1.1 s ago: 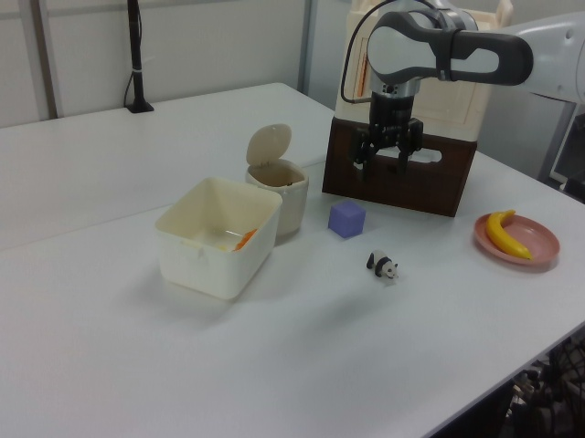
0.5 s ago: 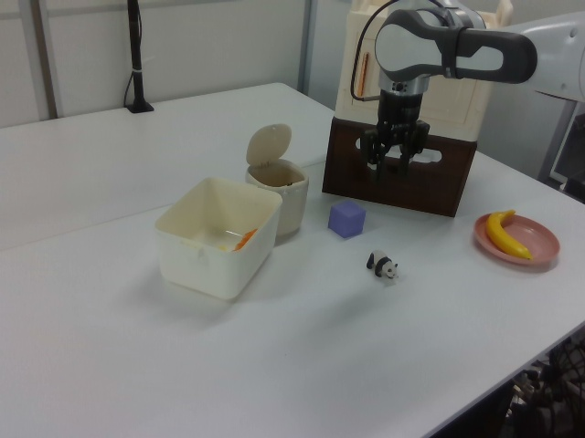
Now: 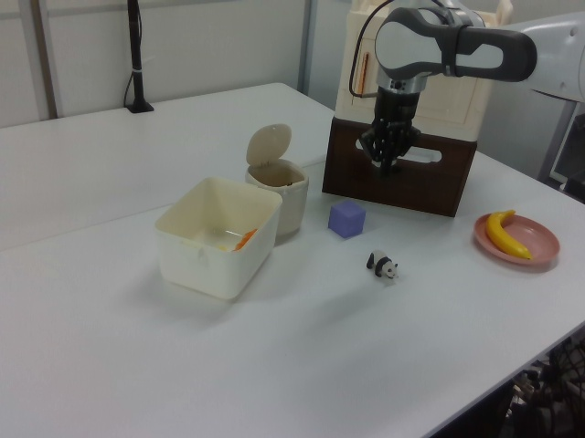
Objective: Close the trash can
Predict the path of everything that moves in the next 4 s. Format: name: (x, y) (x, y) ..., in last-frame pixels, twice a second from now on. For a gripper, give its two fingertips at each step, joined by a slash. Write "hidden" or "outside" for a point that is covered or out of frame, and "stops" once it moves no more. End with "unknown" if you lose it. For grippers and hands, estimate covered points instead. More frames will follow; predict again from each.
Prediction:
small beige lidded trash can: (277, 185) (277, 185) (277, 185) (276, 186) (275, 188) (277, 196) stops
gripper: (385, 176)/(378, 177) (363, 160)/(360, 161) (305, 105)/(304, 105) (256, 106)/(256, 106) (271, 148)/(271, 148) (285, 171)/(285, 171) (282, 174)/(282, 174) (328, 146)/(317, 147) (403, 141)/(368, 147)

